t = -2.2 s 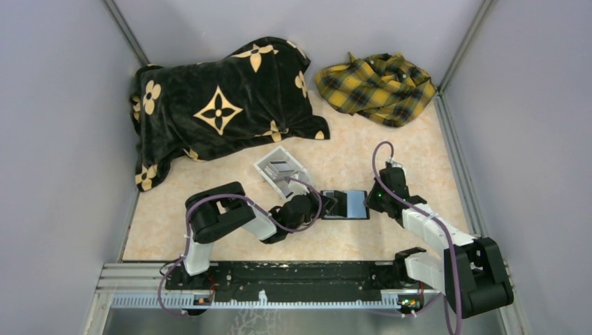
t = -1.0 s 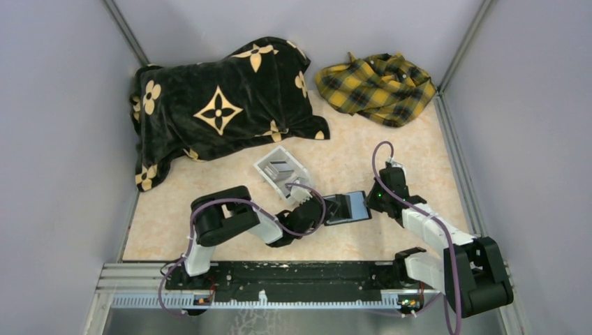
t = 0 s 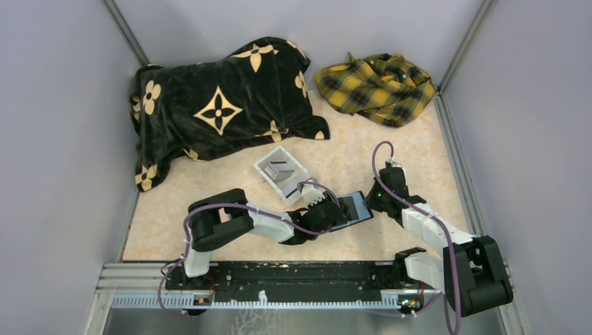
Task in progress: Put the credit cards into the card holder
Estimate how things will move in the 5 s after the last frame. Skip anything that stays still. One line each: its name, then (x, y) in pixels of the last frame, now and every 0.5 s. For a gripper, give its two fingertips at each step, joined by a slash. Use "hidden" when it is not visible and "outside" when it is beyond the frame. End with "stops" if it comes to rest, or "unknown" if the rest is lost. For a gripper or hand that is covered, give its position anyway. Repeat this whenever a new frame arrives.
robot's left gripper: (342, 209)/(348, 206) (337, 211)/(348, 207) (331, 212)/(342, 210) (332, 213)/(332, 213) (342, 214)/(342, 214) (341, 215)/(341, 215) (340, 215)/(340, 215) (343, 217)/(343, 217) (348, 215)/(348, 215) (345, 212)/(345, 212) (342, 213)/(342, 213)

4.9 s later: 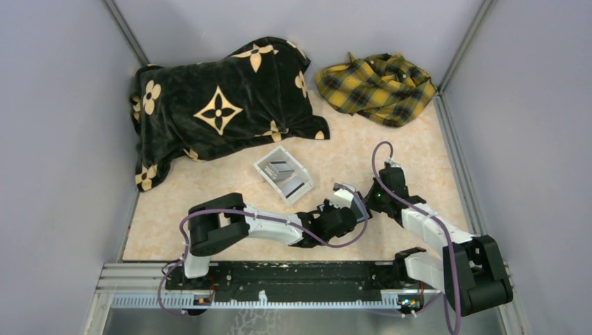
robot's left gripper: (342, 213)/(342, 213) (344, 213)/(344, 213) (348, 211)/(348, 211) (338, 202)/(341, 204) (299, 209)/(308, 208) (260, 219)/(274, 211) (243, 223)/(257, 213) (242, 215)/(256, 205) (248, 207)/(262, 198) (253, 202)/(267, 194) (253, 191)/(266, 183)
robot's right gripper: (363, 201)/(364, 201) (363, 201)/(364, 201) (363, 201)/(364, 201) (364, 201)/(365, 202) (350, 178)/(360, 179) (297, 156)/(308, 153) (273, 162)/(284, 157) (269, 168)/(280, 163) (268, 170)/(275, 166) (264, 175)/(269, 172) (265, 166)/(267, 165)

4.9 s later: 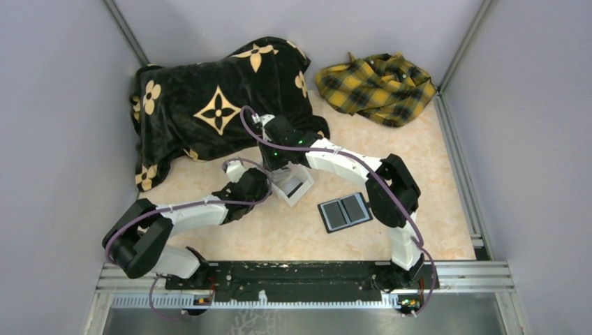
silver credit card: (278, 173) (285, 168) (303, 170) (315, 191) (312, 202) (309, 205) (309, 205) (312, 196) (318, 192) (321, 191) (331, 181)
white card tray: (285, 177) (289, 173) (291, 168) (293, 166) stops
robot's left gripper: (253, 193)/(267, 185) (254, 182)/(267, 174) (256, 159)/(271, 153) (283, 168)/(294, 172) (297, 188)/(302, 196) (302, 198)/(305, 204) (306, 206)/(306, 206) (307, 195)/(307, 195) (319, 193)/(319, 193) stops
robot's right gripper: (264, 168)/(267, 166) (283, 156)/(283, 156) (298, 148)/(298, 148) (318, 184)/(318, 183) (316, 198)/(316, 198) (311, 196)/(312, 196) (313, 196)/(314, 195) (322, 193)/(331, 191) (321, 194)/(329, 192) (326, 191)/(326, 191) (331, 183)/(331, 183)

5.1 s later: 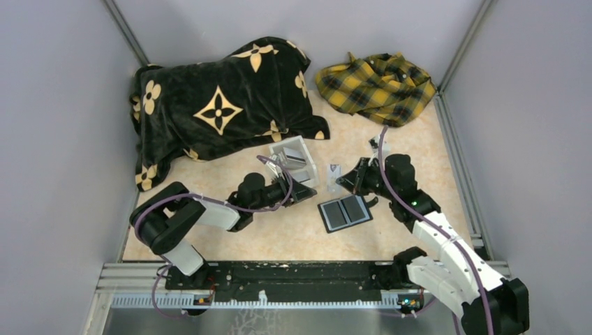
black card holder with clear sleeves: (345, 212) (345, 212) (345, 212) (345, 212) (336, 215) (318, 217) (311, 217) stops
black credit card: (353, 208) (353, 208) (353, 208) (353, 208) (345, 212) (326, 214) (319, 214) stops
silver credit card: (334, 178) (361, 193) (365, 194) (367, 196) (361, 202) (342, 204) (335, 204) stops
robot's left gripper: (313, 194)/(316, 192) (315, 209)/(316, 209) (319, 215)/(319, 215) (312, 216)/(312, 216) (301, 215)/(301, 215) (287, 222)/(287, 222) stops
robot's right gripper: (338, 179)/(338, 179) (364, 192)/(364, 192) (370, 195)/(371, 195) (372, 196)/(372, 196) (365, 200)/(365, 200) (345, 203)/(345, 203) (332, 200)/(332, 200) (337, 198)/(337, 198) (332, 207)/(332, 207) (334, 206)/(334, 206) (337, 206)/(338, 206)

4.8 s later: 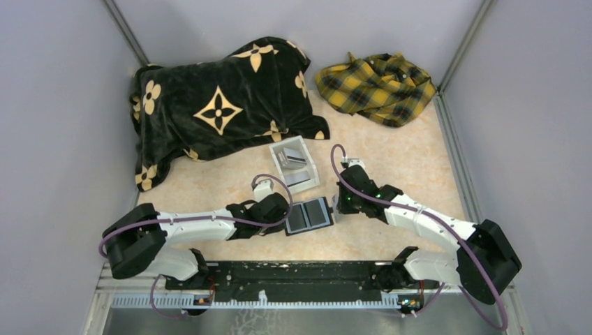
silver credit card: (336, 205) (331, 204) (330, 204) (331, 205) (332, 205) (332, 206) (332, 205) (326, 204) (317, 208) (313, 209) (312, 210)
robot's right gripper: (338, 206)/(338, 206) (333, 205)/(334, 205) (331, 207)/(331, 207) (331, 207)/(332, 207) (333, 207)/(333, 207) (334, 209)/(334, 209) (332, 208)/(332, 208) (328, 208)/(328, 208) (316, 209)/(316, 209) stops

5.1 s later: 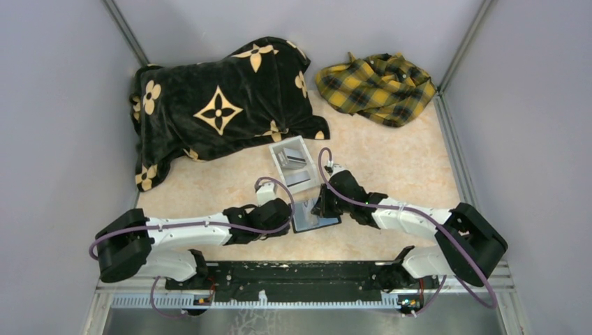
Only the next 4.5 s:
silver credit card: (312, 210) (313, 210) (315, 212) (319, 211) (322, 209) (325, 208) (324, 208) stops
robot's left gripper: (284, 226)/(289, 225) (290, 224)/(298, 223) (299, 220)/(305, 220) stops
robot's right gripper: (312, 211)/(312, 211) (313, 211)/(314, 211) (314, 211)/(314, 211) (325, 201)/(325, 201) (329, 207)/(329, 207) (328, 208)/(328, 208) (329, 208)/(330, 208) (328, 208)/(328, 208) stops

